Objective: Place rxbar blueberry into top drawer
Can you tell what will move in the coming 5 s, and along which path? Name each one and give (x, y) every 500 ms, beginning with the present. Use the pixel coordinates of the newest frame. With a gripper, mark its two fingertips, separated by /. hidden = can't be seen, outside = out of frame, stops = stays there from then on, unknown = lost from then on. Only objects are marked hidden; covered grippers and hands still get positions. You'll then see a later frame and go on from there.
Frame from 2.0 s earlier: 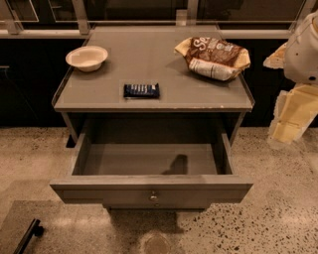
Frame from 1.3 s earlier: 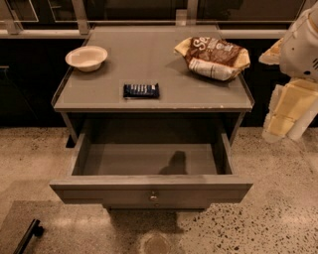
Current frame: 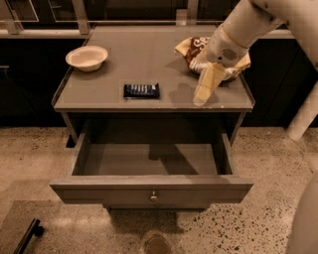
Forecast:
robot gripper: (198, 103)/(197, 59) (194, 103)/(194, 59) (182, 101)/(185, 59) (167, 95)/(172, 56) (158, 93)/(164, 58) (151, 95)/(160, 61) (146, 101)/(160, 66) (144, 104)/(159, 71) (143, 104)/(157, 74) (143, 104)/(155, 75) (143, 100)/(151, 79)

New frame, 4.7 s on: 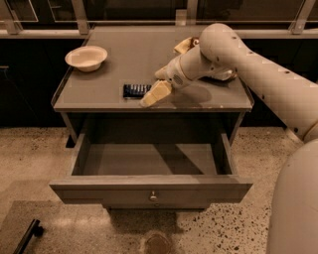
blue snack bar: (142, 91) (141, 91) (142, 89) (145, 85) (147, 76) (150, 76) (162, 105) (175, 129) (183, 138) (190, 144) (193, 146)
robot gripper: (143, 104)/(155, 75) (143, 98)/(149, 81) (145, 94)/(150, 81) (148, 90)/(153, 77) (148, 82)/(157, 67) (150, 84)/(164, 67) (162, 113)/(178, 97) (174, 137)/(190, 123) (183, 144)/(197, 132) (190, 150)/(203, 139) (194, 151)/(206, 142)

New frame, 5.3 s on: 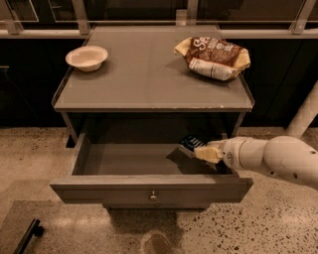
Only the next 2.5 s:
blue snack bar: (194, 147) (197, 151) (198, 152) (200, 152) (203, 160) (205, 168)
robot gripper: (196, 152)/(208, 144) (199, 156)/(210, 148) (199, 157)/(211, 149) (202, 156)/(213, 148) (196, 159)/(218, 147) (189, 163)/(222, 146)

